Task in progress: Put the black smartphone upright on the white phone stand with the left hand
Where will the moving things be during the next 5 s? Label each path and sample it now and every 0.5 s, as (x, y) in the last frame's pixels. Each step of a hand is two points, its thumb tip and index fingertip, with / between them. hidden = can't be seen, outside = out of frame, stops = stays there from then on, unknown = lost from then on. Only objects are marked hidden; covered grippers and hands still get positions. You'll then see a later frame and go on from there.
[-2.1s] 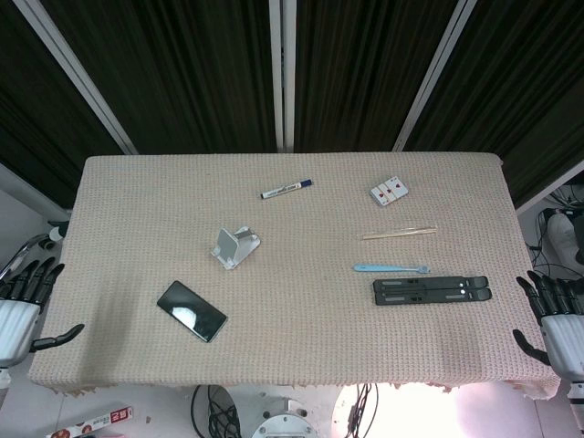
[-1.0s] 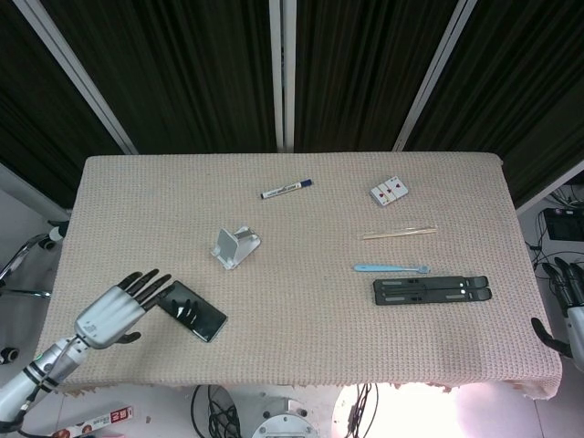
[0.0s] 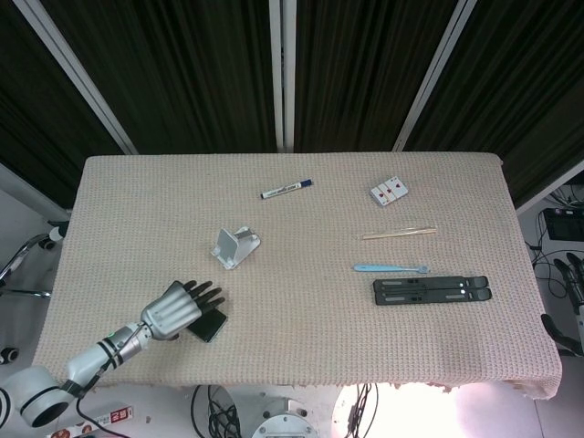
black smartphone: (192, 311) (192, 311) (192, 311) (191, 311) (190, 311) (189, 311) (189, 311) (188, 308) (176, 287) (170, 264) (171, 248)
left robot hand: (182, 332)/(224, 299) (185, 328)/(229, 298) (185, 326)/(226, 297) (185, 326)/(220, 299) (185, 326)/(216, 302) (184, 326)/(213, 301) (186, 327)/(213, 300) (189, 326)/(209, 294) (180, 305)/(190, 270) (177, 282)/(177, 248) (183, 265)/(174, 234)
right robot hand: (543, 315)/(555, 259) (540, 316)/(551, 261) (541, 317)/(551, 262) (539, 318)/(548, 263) (538, 318)/(546, 264) (536, 318)/(542, 264) (533, 319)/(538, 265) (532, 320)/(537, 266) (532, 319)/(537, 265) (535, 315)/(541, 261) (539, 310)/(549, 255)

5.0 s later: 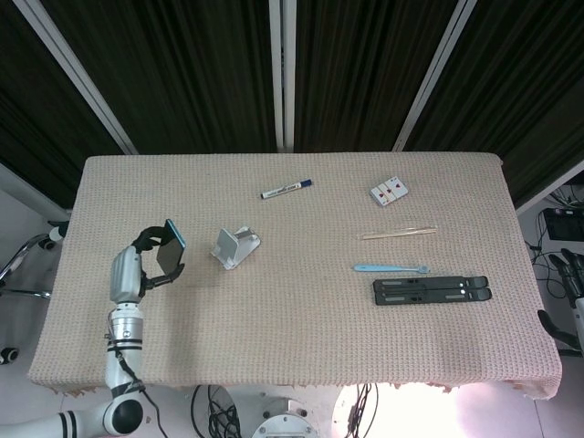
black smartphone: (171, 248) (190, 240) (203, 235) (212, 234) (221, 234) (227, 235) stops
left robot hand: (183, 265)/(174, 234) (203, 255)/(189, 225) (216, 248)/(201, 221) (225, 245)/(208, 219) (233, 246)/(216, 219) (239, 248)/(222, 220) (233, 253)/(220, 218) stops
right robot hand: (539, 310)/(549, 255) (538, 307)/(548, 251) (540, 308)/(550, 251) (547, 309)/(556, 252) (550, 310)/(560, 253) (556, 311)/(568, 255) (557, 312)/(569, 255) (557, 312)/(568, 256) (559, 313)/(570, 257) stops

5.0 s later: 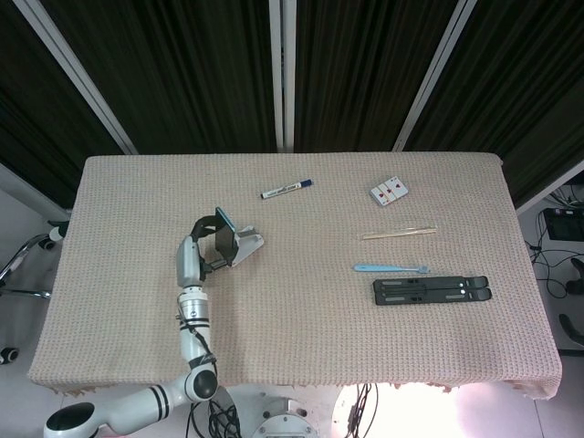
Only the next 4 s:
left robot hand: (233, 257)/(222, 221) (237, 257)/(226, 221) (238, 255)/(227, 220) (238, 255)/(229, 218) (241, 255)/(233, 219) (246, 249)/(229, 216) (242, 244)/(228, 211) (245, 248)/(227, 209) (236, 253)/(211, 206)

